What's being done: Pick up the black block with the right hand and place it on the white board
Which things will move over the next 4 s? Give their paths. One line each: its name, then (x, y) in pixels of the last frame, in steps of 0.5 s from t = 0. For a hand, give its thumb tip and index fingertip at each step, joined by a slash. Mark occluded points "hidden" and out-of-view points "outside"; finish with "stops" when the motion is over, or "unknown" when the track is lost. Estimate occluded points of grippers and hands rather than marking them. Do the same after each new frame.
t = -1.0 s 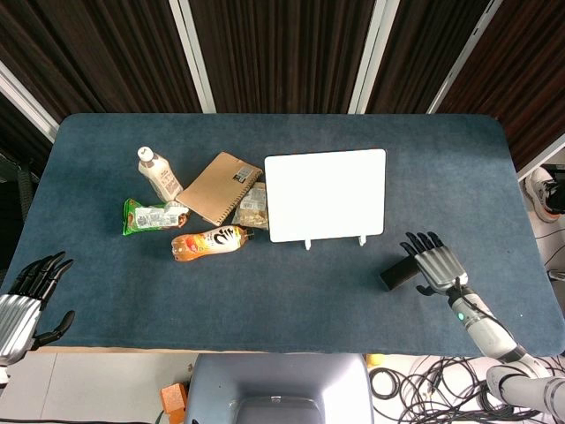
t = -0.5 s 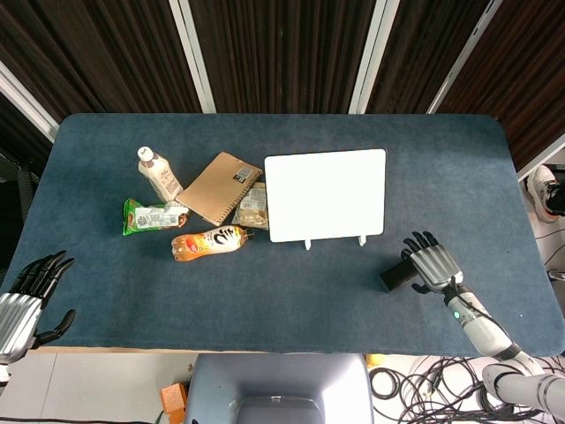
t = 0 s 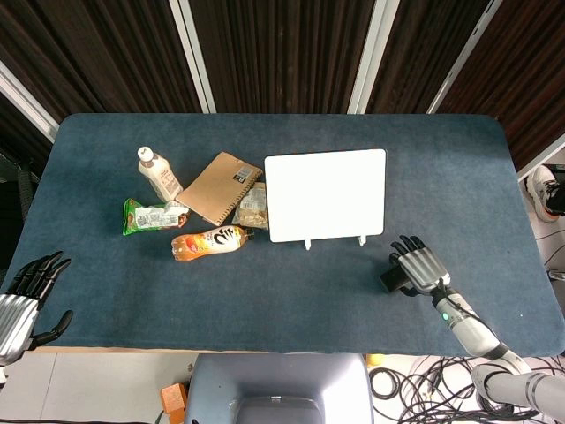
black block: (401, 273) (401, 273) (399, 267) (372, 223) (348, 202) (338, 200) (347, 198) stops
right robot hand: (401, 288)/(392, 245) (399, 288)/(392, 251) (394, 280)/(388, 248) (370, 237)/(364, 206) (347, 216)/(338, 185) (338, 213)/(328, 183) (338, 210)/(328, 174) (338, 208)/(326, 166) (361, 236)/(358, 189)

